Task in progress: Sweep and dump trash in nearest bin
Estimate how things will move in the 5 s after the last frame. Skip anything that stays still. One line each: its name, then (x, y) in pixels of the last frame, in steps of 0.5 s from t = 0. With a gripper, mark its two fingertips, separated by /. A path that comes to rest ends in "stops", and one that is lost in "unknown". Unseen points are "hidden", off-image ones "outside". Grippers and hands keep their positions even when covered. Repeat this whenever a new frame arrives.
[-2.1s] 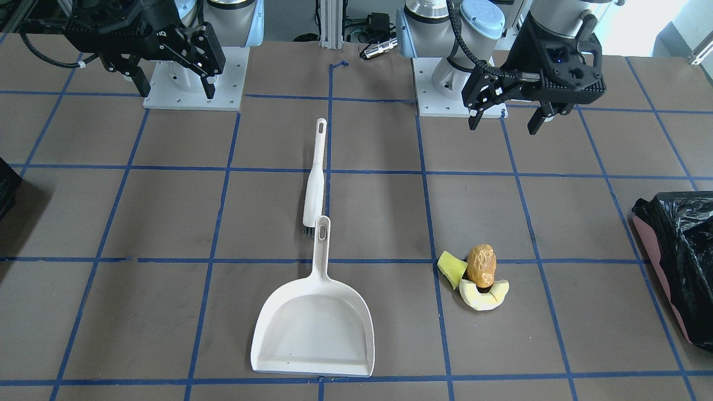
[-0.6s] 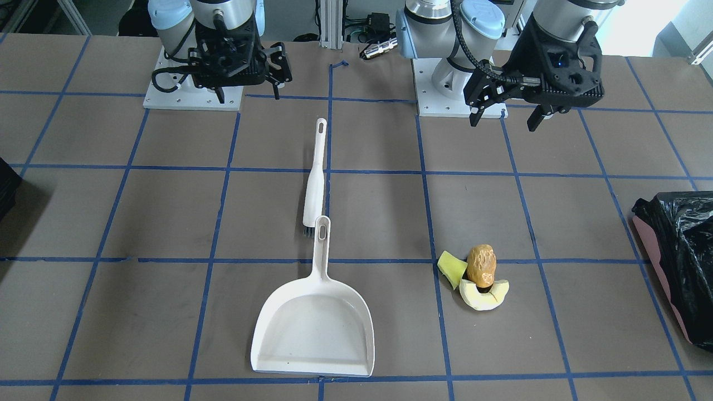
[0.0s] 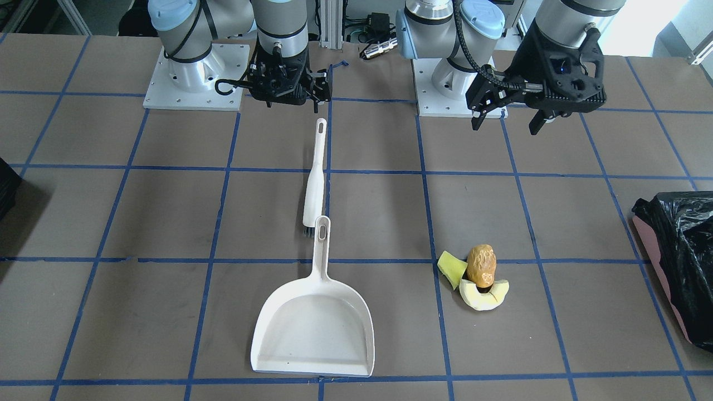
white dustpan: (314, 317) (314, 317) (314, 317) (314, 317) (314, 317) (314, 317) (314, 317) (314, 317) (314, 317) (314, 317) (340, 324)
robot's left gripper: (527, 132)/(475, 128) (526, 137)/(474, 132) (528, 155)/(476, 152) (493, 198)/(439, 195) (419, 242)/(367, 237) (372, 258)/(324, 252) (352, 258)/(308, 251) (342, 250)/(301, 240) (340, 242)/(302, 232) (334, 240)/(310, 234) (329, 240)/(314, 236)
robot's right gripper: (314, 111)/(271, 106) (321, 116)/(280, 109) (328, 121)/(289, 114) (337, 132)/(303, 126) (333, 137)/(303, 133) (324, 139)/(313, 137) stops

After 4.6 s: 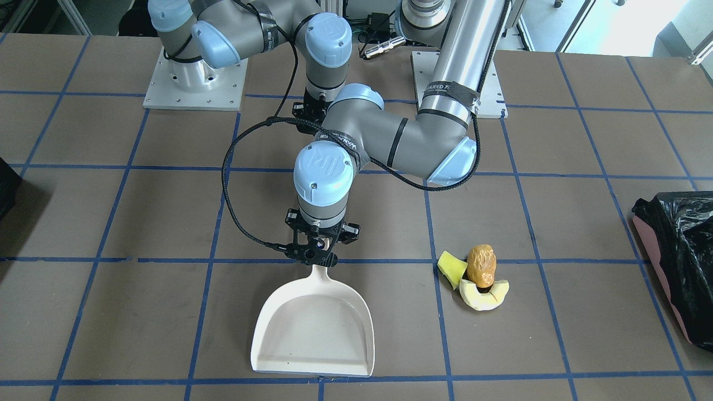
white hand brush: hidden hidden hidden (326, 191) (361, 212) (397, 232) (416, 227) (433, 218) (448, 213) (456, 220) (475, 232)
white dustpan: (314, 317) (347, 326) (380, 335) (432, 327) (504, 302) (576, 276) (589, 275) (574, 285) (561, 293) stops
brown potato: (481, 265) (481, 265) (481, 265) (481, 265) (481, 265) (481, 265) (481, 265) (481, 265) (481, 265) (481, 265) (497, 270)
yellow-green sponge piece: (451, 268) (451, 268) (451, 268) (451, 268) (451, 268) (451, 268) (451, 268) (451, 268) (451, 269) (452, 269) (474, 287)
pale yellow curved peel: (483, 296) (483, 296) (483, 296) (483, 296) (483, 296) (483, 296) (483, 296) (483, 296) (483, 296) (483, 296) (494, 312)
robot's left gripper: (332, 239)/(312, 234) (329, 240)/(314, 236) (380, 257)/(363, 251) (516, 252)/(499, 243) (647, 233)/(631, 220) (691, 242)/(681, 227) (676, 262)/(669, 247) (653, 279)/(647, 264) (642, 288)/(637, 272) stops
robot's right gripper: (325, 137)/(315, 135) (327, 136)/(317, 134) (329, 137)/(320, 134) (350, 150)/(340, 146) (394, 176)/(384, 171) (437, 201)/(428, 195) (454, 193)/(445, 187) (481, 196)/(473, 188) (489, 189)/(482, 181) (488, 187)/(479, 180) (497, 194)/(487, 189)

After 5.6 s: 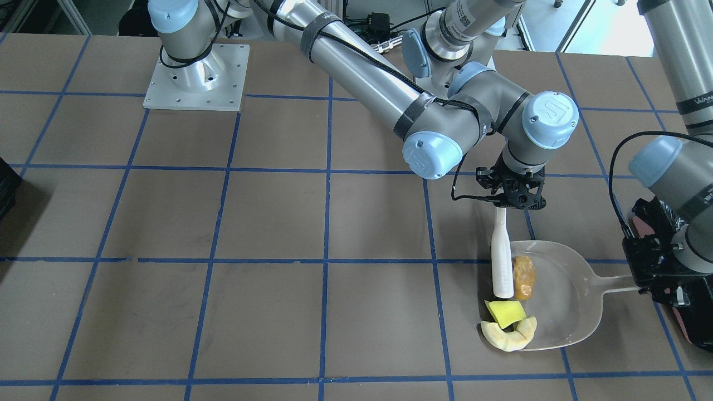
white hand brush: (501, 247) (515, 235) (518, 237) (498, 272) (478, 307) (498, 293) (520, 269) (490, 263) (461, 257) (428, 250) (343, 223)
white dustpan: (560, 294) (560, 294) (560, 294) (560, 294) (560, 294) (560, 294) (560, 294) (560, 294) (559, 294) (557, 294) (538, 295)
brown potato: (520, 277) (542, 273) (555, 270) (554, 269) (553, 269) (555, 268) (557, 267) (554, 265) (551, 263) (547, 262) (527, 262)
yellow-green sponge piece: (506, 313) (522, 311) (534, 310) (534, 310) (534, 310) (542, 305) (551, 299) (554, 297) (558, 295) (560, 293) (541, 293)
pale yellow curved peel: (509, 336) (514, 332) (517, 330) (517, 330) (517, 330) (520, 326) (524, 323) (524, 322) (524, 321) (524, 320) (506, 322)
robot's left gripper: (640, 291)/(635, 275) (641, 290)/(635, 275) (641, 290)/(635, 275) (641, 291)/(635, 275) (640, 291)/(635, 275) (640, 291)/(635, 275) (640, 291)/(635, 275) (640, 291)/(635, 275) (640, 291)/(635, 275) (639, 291)/(634, 275) (618, 288)/(612, 273)
robot's right gripper: (503, 194)/(491, 193) (499, 189)/(489, 192) (496, 169)/(486, 173) (482, 209)/(469, 210) (485, 246)/(473, 244) (491, 237)/(479, 238) (499, 206)/(488, 209) (503, 193)/(492, 197) (492, 186)/(481, 190) (416, 182)/(404, 184) (340, 156)/(328, 156)

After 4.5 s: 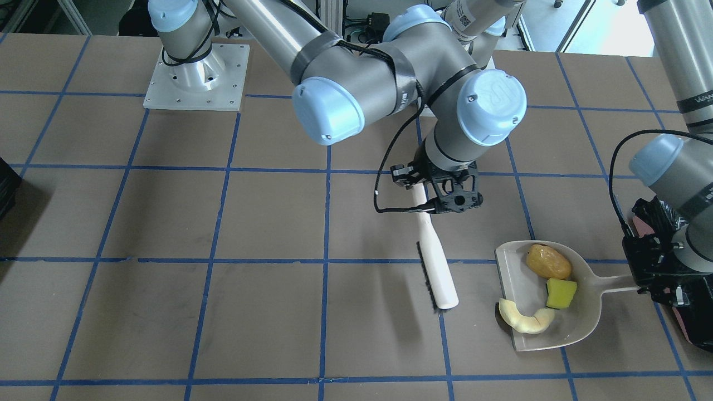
white hand brush: (433, 252) (349, 225) (307, 213) (272, 204) (236, 194) (223, 195) (221, 197) (260, 197) (299, 197) (317, 197) (321, 196)
white dustpan: (558, 294) (539, 295) (584, 282) (638, 267) (692, 252) hidden hidden hidden hidden hidden hidden
brown potato: (548, 262) (528, 262) (573, 252) (627, 242) (681, 231) hidden hidden hidden hidden hidden hidden
yellow-green sponge piece: (561, 293) (543, 293) (590, 281) (646, 267) (702, 253) hidden hidden hidden hidden hidden hidden
pale yellow curved peel: (525, 320) (507, 322) (565, 316) (632, 309) (700, 302) hidden hidden hidden hidden hidden hidden
robot's left gripper: (640, 290)/(634, 275) (619, 289)/(613, 273) (628, 277)/(619, 262) (698, 252)/(684, 238) outside outside outside outside outside outside outside
robot's right gripper: (421, 184)/(409, 185) (344, 157)/(332, 157) (287, 147)/(275, 147) (259, 139)/(248, 138) (240, 141)/(229, 140) (228, 147)/(217, 146) (225, 149)/(214, 149) (234, 148)/(223, 148) (290, 148)/(279, 148) (327, 154)/(316, 154) (331, 152)/(320, 151)

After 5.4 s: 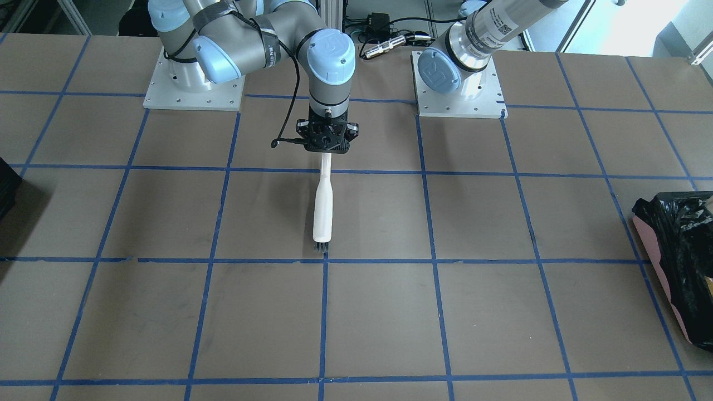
white dustpan: hidden hidden hidden hidden hidden (643, 318) (541, 318) (439, 318) (364, 320) (321, 323) (312, 321)
robot's left gripper: outside outside outside outside outside outside (585, 234)/(564, 226) (456, 223)/(437, 218) (382, 226)/(364, 222) (347, 238)/(331, 234) (337, 239)/(322, 236)
robot's right gripper: (331, 151)/(320, 150) (334, 149)/(324, 147) (334, 147)/(324, 146) (333, 146)/(323, 145) (341, 147)/(314, 144) (341, 146)/(307, 144) (321, 134)/(276, 133) (275, 119)/(221, 120) (229, 123)/(170, 126) (223, 127)/(162, 130) (223, 128)/(161, 131)

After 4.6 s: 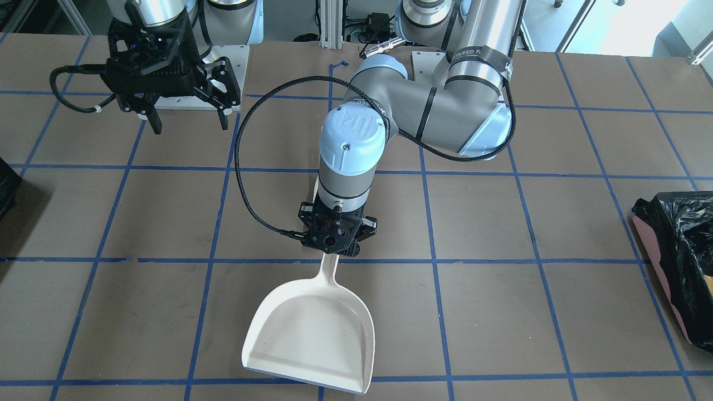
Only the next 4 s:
white dustpan: (312, 324) (312, 320) (313, 316) (313, 313) stops
robot's left gripper: (343, 239)/(327, 236) (337, 238)/(321, 235) (335, 236)/(320, 233) (334, 233)/(319, 231) (330, 231)/(315, 229) (341, 226)/(302, 223) (388, 233)/(340, 233) (478, 212)/(425, 212) (538, 162)/(484, 160)
robot's right gripper: (223, 127)/(161, 130) (222, 128)/(161, 131) (208, 132)/(146, 133) stops

